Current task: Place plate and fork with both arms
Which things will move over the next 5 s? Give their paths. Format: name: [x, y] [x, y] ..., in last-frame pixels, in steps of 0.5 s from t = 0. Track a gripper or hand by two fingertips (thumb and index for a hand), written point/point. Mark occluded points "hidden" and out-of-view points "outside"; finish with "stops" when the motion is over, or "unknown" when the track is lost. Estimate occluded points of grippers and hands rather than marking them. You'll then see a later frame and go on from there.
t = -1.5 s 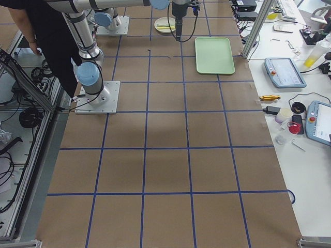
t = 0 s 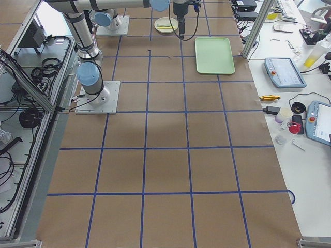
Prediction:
white round plate: [166, 25] [166, 25] [166, 25] [166, 25] [166, 25] [166, 25] [166, 25] [166, 25] [168, 25] [172, 25] [179, 23]
yellow plastic fork: [166, 27] [166, 27] [166, 27] [166, 27] [166, 27] [166, 27] [166, 27] [166, 27] [168, 28] [172, 28] [178, 26]
pale green spoon: [165, 25] [165, 25] [165, 25] [165, 25] [165, 25] [165, 25] [165, 25] [165, 25] [166, 25] [171, 25] [177, 23]
hand on the left: outside outside outside outside outside outside outside outside [53, 16]/[52, 19] [48, 28]/[46, 32] [37, 41]/[36, 45]
robot's left gripper: outside outside outside outside/[176, 2] [170, 2]/[171, 8] [166, 10]/[166, 15] [166, 15]/[166, 19] [165, 16]/[166, 19] [166, 17]/[166, 18] [170, 16]/[171, 16] [176, 14]/[176, 14]

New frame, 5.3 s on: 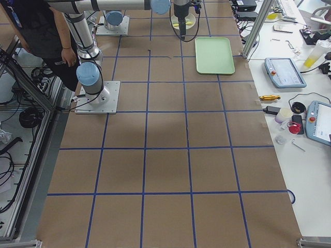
white round plate: [183, 21] [194, 26] [205, 32] [213, 41] [213, 46] [214, 50] stops
yellow plastic fork: [183, 24] [193, 29] [204, 36] [212, 45] [213, 49] [213, 53] stops
pale green spoon: [182, 21] [192, 26] [203, 32] [211, 41] [212, 45] [212, 49] [213, 52] stops
hand on the left: [30, 49]/[29, 53] [45, 87]/[42, 91] [54, 111]/[51, 115] outside outside outside outside outside outside outside outside
robot's left gripper: [181, 13]/[181, 13] [192, 15]/[192, 15] [203, 25]/[203, 25] [211, 34]/[212, 34] [212, 41]/[212, 41] [212, 43]/[212, 43] [212, 44]/[212, 44] [211, 38]/[212, 41] [198, 22]/[200, 27] [185, 5]/[186, 12] outside

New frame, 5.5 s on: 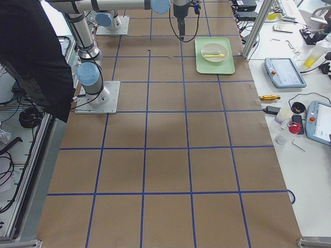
robot's right gripper: [180, 31]/[182, 40] [181, 31]/[182, 41] [187, 37]/[186, 47] [200, 40]/[203, 50] [207, 44]/[208, 52] [210, 46]/[210, 55] [210, 50]/[210, 57] [210, 53]/[210, 58] stops

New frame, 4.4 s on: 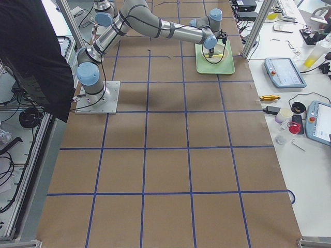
yellow plastic fork: [214, 55] [214, 55] [214, 55] [214, 55] [213, 54] [213, 53] [213, 57] [214, 63] [214, 67] stops
robot's right gripper: [210, 54]/[210, 58] [210, 54]/[210, 58] [210, 54]/[210, 58] [210, 55]/[210, 58] [211, 55]/[211, 57] [209, 53]/[210, 55] [211, 62]/[211, 64] [210, 66]/[211, 69] [210, 67]/[210, 69] [209, 61]/[211, 67] [199, 45]/[200, 54]

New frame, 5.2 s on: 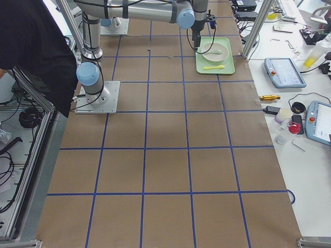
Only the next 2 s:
hand on the left: outside [57, 77]/[54, 81] [49, 74]/[47, 78] [41, 70]/[40, 74] [43, 80]/[42, 84]
robot's left gripper: outside/[171, 1] outside/[170, 2] outside/[171, 1] outside outside
robot's right gripper: [193, 41]/[195, 50] [181, 34]/[182, 44] [180, 32]/[180, 42] stops

